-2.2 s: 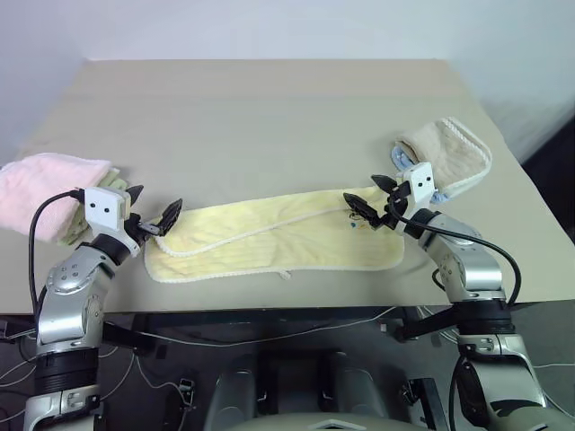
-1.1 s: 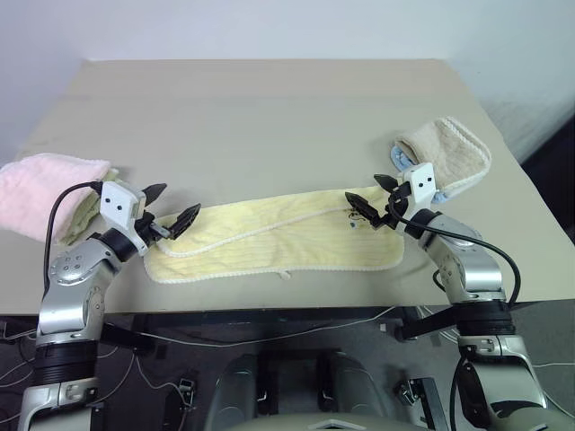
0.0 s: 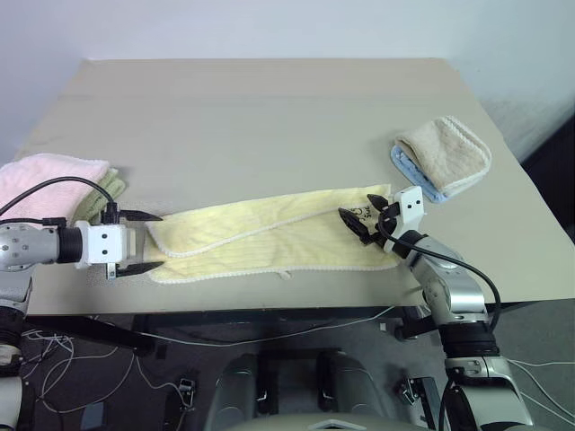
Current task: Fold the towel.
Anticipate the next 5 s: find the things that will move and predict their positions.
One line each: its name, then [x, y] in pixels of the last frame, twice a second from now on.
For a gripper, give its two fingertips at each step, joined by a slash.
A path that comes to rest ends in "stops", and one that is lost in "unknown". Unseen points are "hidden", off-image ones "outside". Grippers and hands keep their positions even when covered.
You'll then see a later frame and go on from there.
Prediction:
yellow towel: [279, 235] [279, 235] [279, 235] [279, 235] [279, 234] [279, 234] [275, 214] [268, 176] [266, 186] [264, 216] [261, 211]
left gripper: [163, 219]/[164, 262] [177, 216]/[175, 255] [180, 227]/[178, 245] [179, 224]/[178, 229] [180, 213]/[180, 219] [182, 214]/[183, 219] [170, 185]/[171, 190] [144, 156]/[146, 161] [134, 210]/[136, 214] [139, 234]/[141, 238] [148, 205]/[152, 209]
right gripper: [339, 208]/[367, 195] [340, 207]/[368, 193] [341, 205]/[371, 191] [358, 207]/[384, 182] [370, 207]/[386, 172] [369, 201]/[371, 178] [379, 168]/[378, 163] [390, 155]/[389, 149] [396, 210]/[397, 205] [393, 217]/[393, 212] [371, 194]/[372, 187]

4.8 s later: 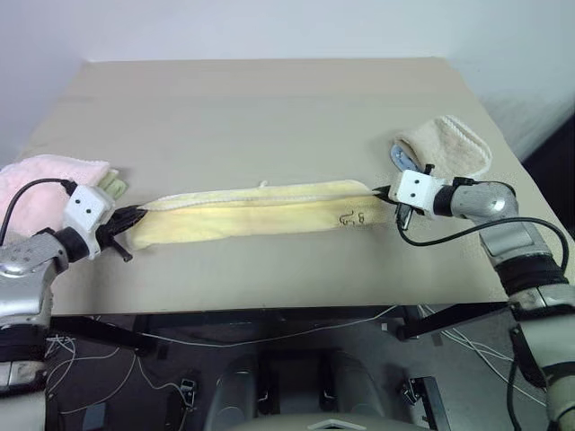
yellow towel: [261, 213] [261, 209] [261, 207] [261, 207] [261, 207] [259, 207] [258, 207] [260, 206] [305, 200] [289, 202] [286, 203]
left gripper: [145, 207]/[147, 211] [153, 201]/[160, 207] [126, 192]/[159, 215] [92, 164]/[131, 188] [164, 183]/[192, 213] [195, 197]/[220, 228] [221, 208]/[243, 242] [224, 211]/[244, 244] [225, 213]/[246, 245] [228, 215]/[250, 247] [228, 221]/[252, 252]
right gripper: [373, 195]/[373, 189] [368, 192]/[370, 184] [378, 188]/[396, 150] [378, 196]/[405, 163] [361, 207]/[366, 215] [359, 194]/[367, 215] [360, 188]/[368, 215] [368, 193]/[370, 198] [412, 165]/[414, 171] [321, 201]/[329, 196] [309, 212]/[328, 191]

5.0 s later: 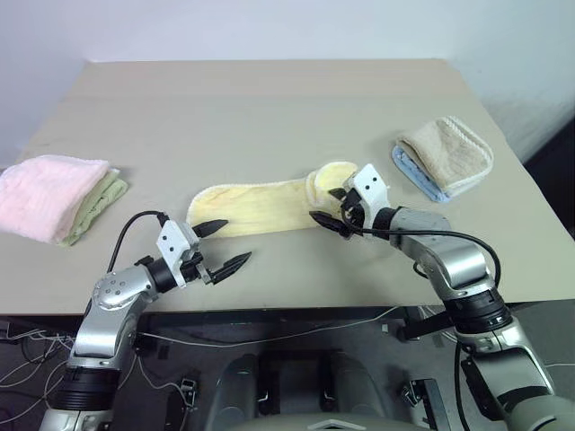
yellow towel: [286, 203] [286, 203] [283, 204] [278, 203] [273, 203] [247, 199] [263, 192] [283, 196] stops
left gripper: [228, 221]/[252, 252] [227, 230]/[254, 243] [214, 239]/[237, 228] [199, 228]/[215, 222] [185, 217]/[194, 217] [150, 192]/[154, 196] [226, 140]/[229, 144] [321, 190]/[326, 193] [303, 184]/[327, 195] [260, 178]/[276, 184] [222, 180]/[230, 184]
right gripper: [309, 212]/[328, 191] [333, 168]/[341, 162] [314, 198]/[319, 193] [318, 188]/[322, 183] [321, 179]/[326, 173] [323, 171]/[329, 165] [326, 168]/[332, 163] [331, 168]/[336, 163] [332, 168]/[337, 163] [332, 173]/[336, 168] [330, 179]/[337, 174]

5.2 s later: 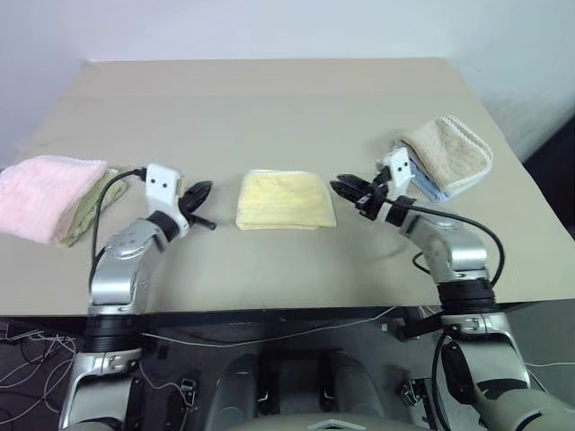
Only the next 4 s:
yellow towel: [285, 199] [283, 199] [279, 198] [290, 187] [401, 154] [470, 135] [473, 136] [470, 136] [466, 136]
left gripper: [208, 181]/[212, 184] [197, 203]/[201, 205] [201, 209]/[204, 212] [204, 210]/[208, 213] [212, 209]/[216, 212] [219, 208]/[222, 211] [222, 209]/[225, 211] [221, 208]/[224, 211] [217, 207]/[221, 209]
right gripper: [330, 182]/[337, 176] [307, 200]/[314, 208] [281, 202]/[287, 209] [297, 189]/[302, 194] [400, 163]/[404, 169] [467, 139]/[470, 158] [488, 129]/[489, 165] [439, 165]/[452, 176] [340, 212]/[369, 190]

